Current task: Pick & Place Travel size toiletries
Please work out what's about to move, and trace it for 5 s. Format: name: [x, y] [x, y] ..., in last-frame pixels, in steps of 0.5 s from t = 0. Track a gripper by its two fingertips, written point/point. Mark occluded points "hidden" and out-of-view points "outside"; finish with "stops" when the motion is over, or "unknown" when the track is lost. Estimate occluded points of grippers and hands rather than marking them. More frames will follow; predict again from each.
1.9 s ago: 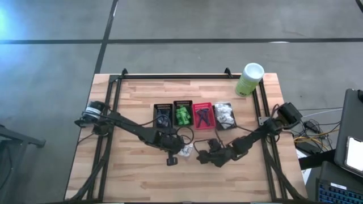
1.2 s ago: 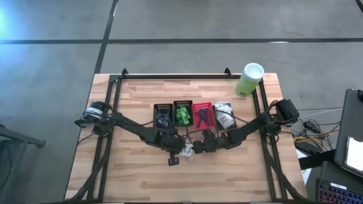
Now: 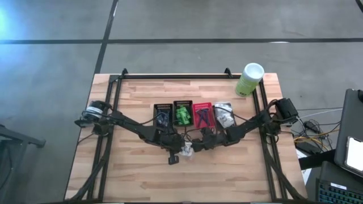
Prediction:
white plastic toiletry packet: [187, 149] [188, 148] [188, 148] [195, 145] [210, 133] [226, 122] [227, 119] [227, 119] [226, 120] stops
red basket with razors: [204, 116] [204, 116] [204, 116] [204, 116] [204, 112] [204, 108] stops
robot's left gripper: [182, 150]/[182, 151] [184, 150]/[184, 150] [185, 151]/[185, 151] [184, 149]/[184, 150] [183, 146]/[183, 146] [183, 143]/[183, 143] [184, 138]/[184, 138] stops
robot's right gripper: [191, 146]/[194, 145] [192, 147]/[196, 147] [194, 146]/[194, 146] [200, 143]/[200, 143] [224, 121]/[224, 121] [231, 119]/[231, 119] [239, 118]/[239, 118] [235, 115]/[235, 115] [234, 116]/[235, 116] [230, 118]/[234, 113] [231, 115]/[238, 108]

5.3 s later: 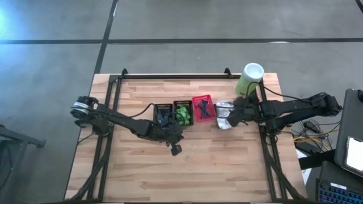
robot's left gripper: [183, 137]/[184, 137] [186, 137]/[186, 137] [185, 127]/[186, 127] [169, 116]/[169, 117] [156, 115]/[156, 115] [152, 122]/[152, 123] [147, 120]/[148, 121] [143, 115]/[143, 115] stops
robot's right gripper: [229, 110]/[238, 102] [225, 117]/[233, 107] [223, 121]/[224, 111] [236, 119]/[234, 112] [233, 121]/[231, 115] [230, 117]/[229, 114] stops

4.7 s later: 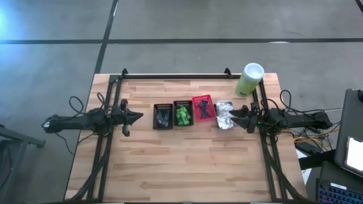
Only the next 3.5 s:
robot's right gripper: [230, 119]/[229, 112] [231, 118]/[229, 112] [231, 126]/[229, 115] [230, 119]/[229, 110] stops

